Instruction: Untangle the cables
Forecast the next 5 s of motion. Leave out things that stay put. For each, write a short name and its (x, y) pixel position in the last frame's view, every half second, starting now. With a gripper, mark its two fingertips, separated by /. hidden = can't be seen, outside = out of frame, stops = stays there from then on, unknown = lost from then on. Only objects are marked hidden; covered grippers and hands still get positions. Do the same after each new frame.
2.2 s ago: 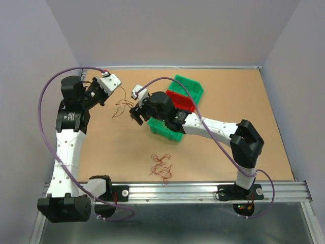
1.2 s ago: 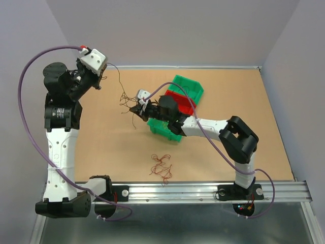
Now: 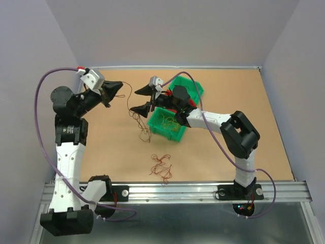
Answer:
thin dark cable: (132, 107) (132, 101) (118, 85) (92, 64) (46, 70) (91, 88) (103, 94) stops
thin dark cable: (142, 126) (148, 125) (157, 111) (166, 106) (187, 93) (192, 85) (195, 72) (202, 68) (213, 70) (205, 71) (205, 73)
robot's left gripper: (122, 82)/(122, 82) (106, 81)/(106, 81) (79, 84)/(79, 84) (38, 52)/(38, 52) (17, 45)/(17, 45) (75, 76)/(75, 76) (90, 80)/(90, 80) stops
robot's right gripper: (130, 107)/(134, 92) (138, 104)/(138, 104) (160, 93)/(160, 93) (181, 82)/(181, 82) (208, 74)/(208, 74) (202, 53)/(202, 53) (209, 40)/(209, 40) (213, 40)/(213, 40) (220, 39)/(220, 39) (208, 42)/(208, 42) (206, 41)/(206, 41)

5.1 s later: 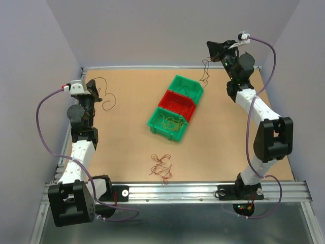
green and red three-compartment bin: (176, 108) (176, 108) (176, 108) (176, 108) (176, 108) (176, 108) (176, 108) (176, 108) (175, 108) (174, 107) (167, 114)
thin dark cable: (205, 73) (217, 72) (213, 86) (201, 74) (196, 79) (193, 85) (190, 88) (189, 90) (188, 91) (187, 91) (183, 97)
robot's left gripper: (93, 80)/(93, 80) (93, 80)/(93, 80) (93, 80)/(93, 80) (93, 80)/(93, 80) (93, 80)/(93, 80) (94, 80)/(94, 80) (94, 80)/(94, 80) (95, 80)/(95, 80) (97, 80)/(97, 80) (100, 80)/(100, 80) (100, 81)/(100, 81)
robot's right gripper: (209, 41)/(209, 41) (231, 37)/(231, 37) (220, 40)/(220, 40) (205, 37)/(205, 37) (197, 43)/(197, 43) (188, 61)/(188, 61) (181, 66)/(181, 66) (179, 90)/(179, 90) (182, 89)/(182, 89) (181, 91)/(181, 91) (178, 99)/(178, 99)

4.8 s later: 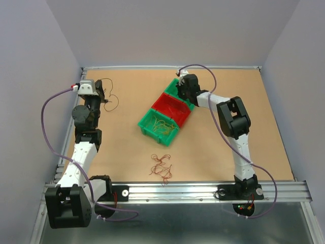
thin dark cable: (110, 95) (110, 95) (110, 95) (115, 96) (119, 98) (124, 100) (125, 101) (135, 90) (162, 84) (184, 80) (191, 86)
robot's left gripper: (100, 80)/(100, 80) (101, 81)/(101, 81) (101, 81)/(101, 81) (104, 81)/(104, 81) (110, 82)/(110, 82) (112, 82)/(112, 82) (113, 84)/(113, 84) (117, 86)/(117, 86) (135, 87)/(135, 87) (175, 78)/(175, 78) (188, 88)/(188, 89)
robot's right gripper: (179, 95)/(179, 95) (178, 100)/(178, 100) (176, 99)/(179, 98) (174, 89)/(180, 86) (167, 89)/(178, 81) (140, 112)/(145, 99) (121, 108)/(126, 98) (137, 93)/(137, 93) (176, 69)/(176, 69) (193, 72)/(193, 72) (194, 75)/(194, 75)

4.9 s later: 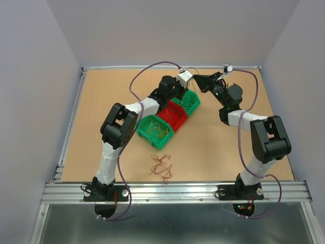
thin dark cable: (191, 85) (191, 91) (189, 92) (185, 94) (179, 92) stops
robot's left gripper: (187, 88)/(187, 88) (181, 86)/(184, 88) (176, 81)/(183, 88) (166, 91)/(174, 99) (157, 90)/(166, 97) (154, 89)/(163, 96) (153, 89)/(162, 95) stops
robot's right gripper: (195, 74)/(195, 74) (193, 94)/(193, 94) (194, 91)/(194, 91) (186, 95)/(186, 95) (181, 97)/(181, 97) (184, 100)/(186, 99) (183, 96)/(187, 95) (180, 87)/(189, 83) (171, 84)/(182, 79) (163, 85)/(174, 80) (170, 83)/(171, 82)

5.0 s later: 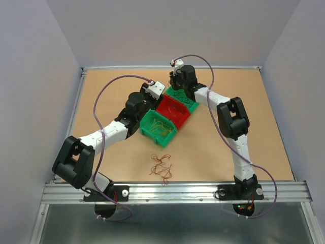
thin dark cable: (179, 91) (180, 93) (179, 93) (179, 93) (181, 94) (187, 98) (188, 96) stops
robot's left gripper: (152, 88)/(160, 95) (152, 89)/(160, 95) (152, 89)/(160, 95) (152, 89)/(160, 95) (152, 89)/(160, 95) (152, 89)/(160, 95) (154, 91)/(162, 98) (157, 92)/(165, 101) (177, 128)/(175, 141) (172, 159)/(164, 172) (167, 169)/(167, 169)
robot's right gripper: (170, 83)/(171, 82) (170, 84)/(173, 83) (168, 85)/(175, 81) (167, 86)/(172, 83) (171, 86)/(171, 86) (178, 92)/(178, 92) (185, 95)/(185, 95) (184, 88)/(192, 85) (192, 94)/(203, 91) (197, 91)/(210, 89) (198, 93)/(211, 91)

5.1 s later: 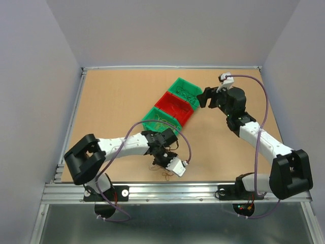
thin red cable: (162, 165) (170, 137) (171, 135) (170, 136) (162, 127) (110, 95) (113, 93) (113, 93) (114, 95) (115, 96) (127, 101)
thin red cable: (164, 169) (171, 141) (173, 138) (172, 140) (164, 129) (200, 87) (199, 88) (176, 99) (171, 101) stops
robot's left gripper: (168, 167)/(168, 167) (167, 137)/(167, 137) (169, 135)/(169, 135) (169, 134)/(169, 134) (163, 124)/(163, 124) (101, 90)/(101, 90) (101, 88)/(101, 88) (102, 88)/(102, 88) (104, 88)/(104, 88) (106, 88)/(106, 88) (118, 90)/(118, 90)
robot's right gripper: (196, 96)/(209, 93) (183, 124)/(185, 109) (181, 142)/(177, 124) (166, 143)/(163, 128) (161, 120)/(161, 120) (204, 89)/(204, 89) (201, 90)/(201, 90) (181, 94)/(181, 94) (178, 110)/(178, 110) (178, 108)/(184, 105) (174, 111)/(184, 103)

